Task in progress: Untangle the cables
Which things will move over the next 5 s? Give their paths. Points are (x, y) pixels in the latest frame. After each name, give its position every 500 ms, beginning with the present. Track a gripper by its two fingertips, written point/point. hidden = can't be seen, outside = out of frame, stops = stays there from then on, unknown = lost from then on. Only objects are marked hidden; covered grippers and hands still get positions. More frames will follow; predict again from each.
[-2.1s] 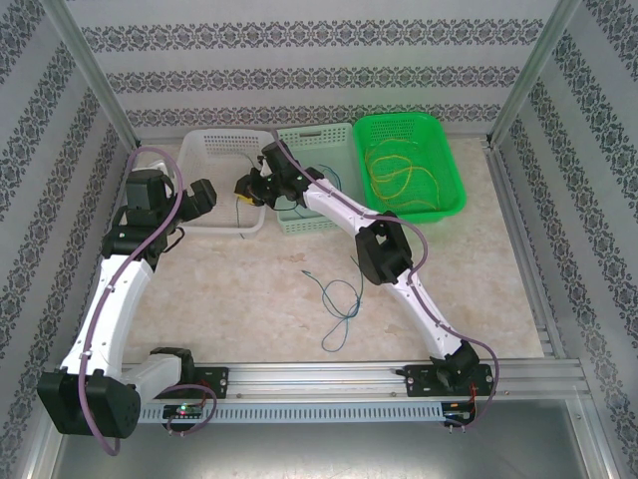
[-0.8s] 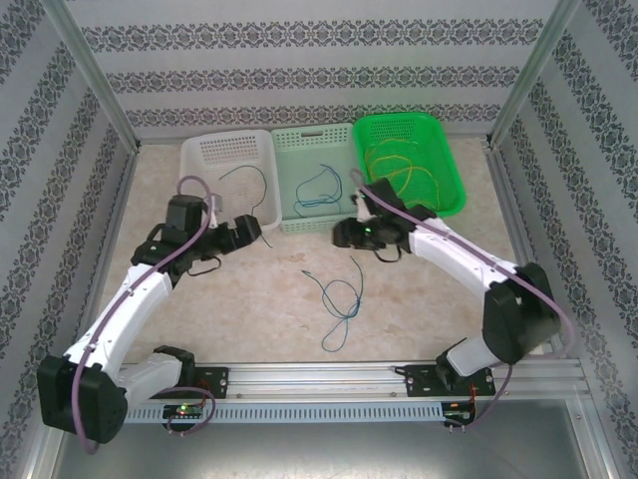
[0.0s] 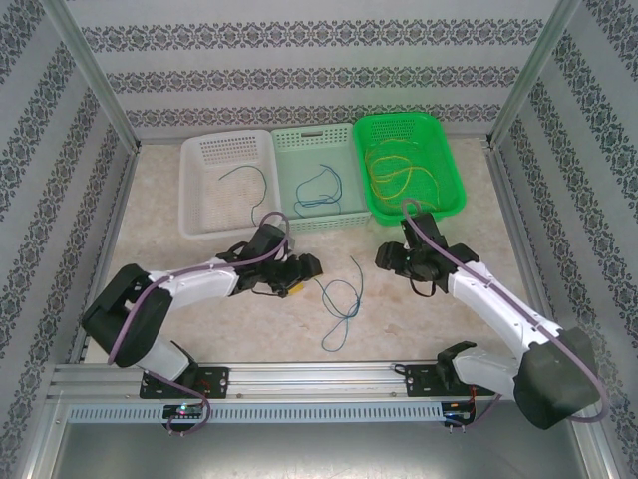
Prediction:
green cable: (339, 291) (341, 286) (343, 281) (342, 280) (342, 279) (340, 276) (336, 274) (311, 258) (278, 234) (276, 220) (288, 212)
blue cable: (340, 313) (336, 309) (333, 305) (333, 304) (331, 304) (327, 299) (339, 276) (388, 264) (409, 281) (383, 284) (373, 285)
robot's left gripper: (303, 286)/(321, 274) (323, 273)/(325, 272) (324, 263)/(324, 263) (324, 264)/(324, 264) (323, 263)/(323, 263) (322, 259)/(323, 259) (320, 258)/(320, 258) (301, 242)/(301, 242) (260, 220)/(261, 220) (252, 196)/(253, 196) (268, 199)/(269, 199)
robot's right gripper: (382, 258)/(402, 265) (373, 281)/(389, 288) (344, 298)/(359, 304) (333, 295)/(344, 299) (335, 298)/(346, 303) (336, 299)/(340, 300) (349, 269)/(349, 270) (434, 247)/(435, 247) (418, 276)/(419, 277) (385, 279)/(402, 286) (357, 249)/(383, 256)

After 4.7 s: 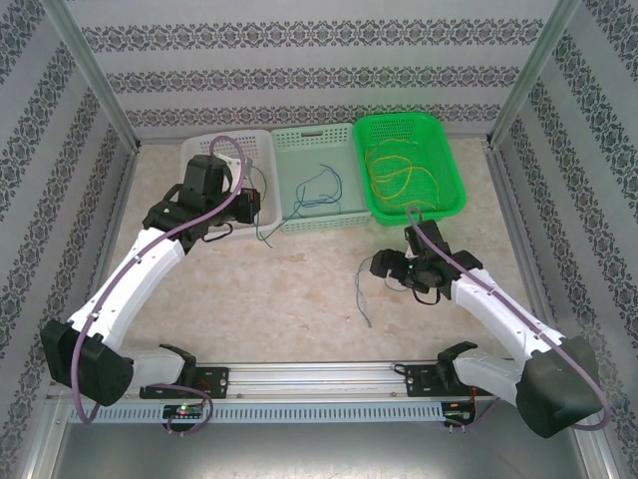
green cable: (275, 215) (297, 210) (298, 212) (268, 208) (233, 192) (217, 173) (222, 190) (225, 190) (228, 190) (241, 199) (236, 206)
robot's left gripper: (258, 199)/(258, 199) (276, 196)/(276, 196) (281, 198)/(281, 198) (253, 193)/(254, 193) (228, 168)/(229, 168) (198, 153)/(198, 153) (200, 160)/(201, 159) (204, 164)/(205, 164) (212, 164)/(212, 164) (216, 175)/(222, 174) (195, 182)/(229, 178)
robot's right gripper: (376, 268)/(404, 278) (341, 232)/(365, 240) (311, 205)/(324, 211) (306, 223)/(306, 224) (281, 207)/(289, 223) (300, 215)/(314, 225) (345, 225)/(360, 236) (360, 246)/(379, 255) (361, 250)/(380, 259) (362, 254)/(382, 262) (350, 265)/(370, 268)

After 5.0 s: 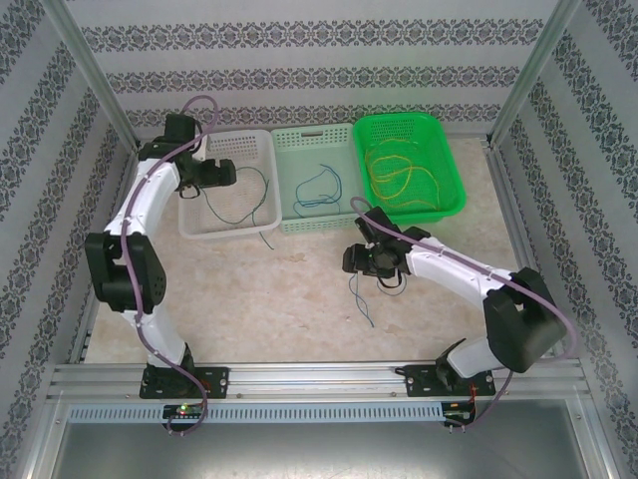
blue cable: (373, 285) (373, 285) (355, 259) (337, 232) (327, 219) (326, 218) (326, 219) (328, 221) stops
robot's left gripper: (195, 182)/(229, 178) (207, 186)/(242, 184) (220, 207)/(252, 205) (264, 198)/(291, 206) (293, 209)/(314, 216) (310, 204)/(313, 204) (308, 213)/(309, 213) (313, 200)/(314, 200) (321, 194)/(321, 194) (319, 195)/(323, 194) (286, 197)/(314, 195)
robot's right gripper: (350, 265)/(370, 268) (349, 272)/(362, 273) (346, 236)/(347, 236) (333, 194)/(333, 194) (330, 191)/(330, 191) (326, 190)/(326, 190) (329, 196)/(330, 196) (326, 201)/(326, 201) (316, 205)/(316, 205) (317, 204)/(318, 204) (317, 200)/(318, 200)

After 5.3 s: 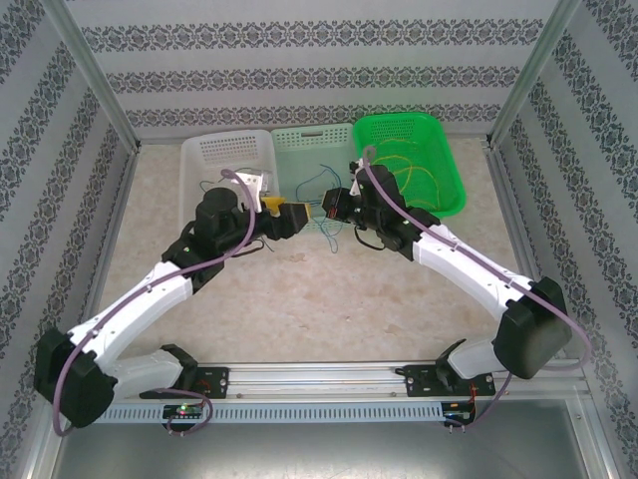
blue cable: (329, 225) (325, 226) (325, 228) (324, 229) (323, 227) (326, 228) (329, 230) (332, 225) (332, 223) (330, 212) (336, 214)
robot's left gripper: (286, 201)/(309, 207) (311, 222)/(324, 229) (316, 216)/(329, 224) (322, 219)/(322, 220) (326, 207)/(327, 208) (327, 215)/(327, 215) (327, 215)/(328, 215) (314, 213)/(315, 213) (314, 207)/(314, 207) (307, 198)/(308, 198) (317, 191)/(317, 191)
robot's right gripper: (324, 200)/(325, 200) (320, 201)/(320, 201) (315, 200)/(316, 201) (317, 196)/(328, 205) (340, 220)/(357, 219) (329, 250)/(346, 242) (333, 244)/(337, 242) (362, 225)/(363, 225) (364, 226)/(364, 226) (378, 223)/(380, 235) (402, 224)/(408, 237)

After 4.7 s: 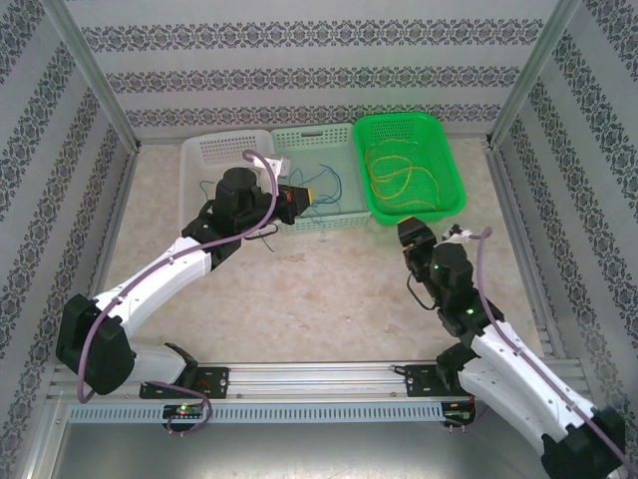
blue cable: (329, 205) (341, 220) (346, 249) (347, 245) (350, 248) (346, 259) (343, 271) (336, 214) (341, 171) (335, 172) (332, 182)
robot's left gripper: (312, 192)/(312, 192) (329, 190)/(329, 190) (334, 208)/(334, 209) (336, 209)/(336, 209) (334, 204)/(334, 204) (330, 206)/(330, 206) (330, 230)/(330, 231) (327, 193)/(327, 194) (328, 133)/(328, 134) (324, 141)/(325, 141) (304, 164)/(329, 170)
robot's right gripper: (402, 220)/(405, 234) (388, 219)/(400, 233) (356, 205)/(368, 213) (332, 223)/(344, 227) (335, 236)/(337, 237) (364, 214)/(365, 214) (397, 177)/(398, 176) (380, 181)/(409, 166) (397, 196)/(431, 192) (406, 219)/(439, 219) (408, 222)/(443, 224)

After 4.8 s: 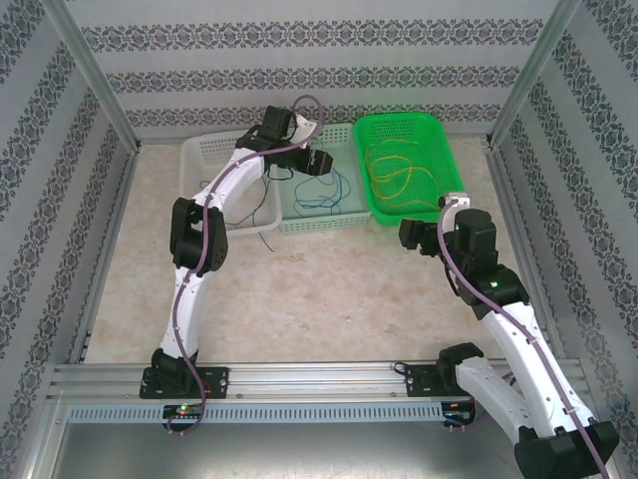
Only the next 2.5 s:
robot's left gripper: (315, 161)/(331, 165) (286, 161)/(315, 167) (225, 196)/(260, 201) (180, 216)/(218, 215) (176, 219)/(212, 214) (182, 210)/(217, 206)
robot's right gripper: (407, 221)/(441, 222) (413, 222)/(451, 224) (422, 233)/(459, 235) (415, 221)/(450, 223) stops

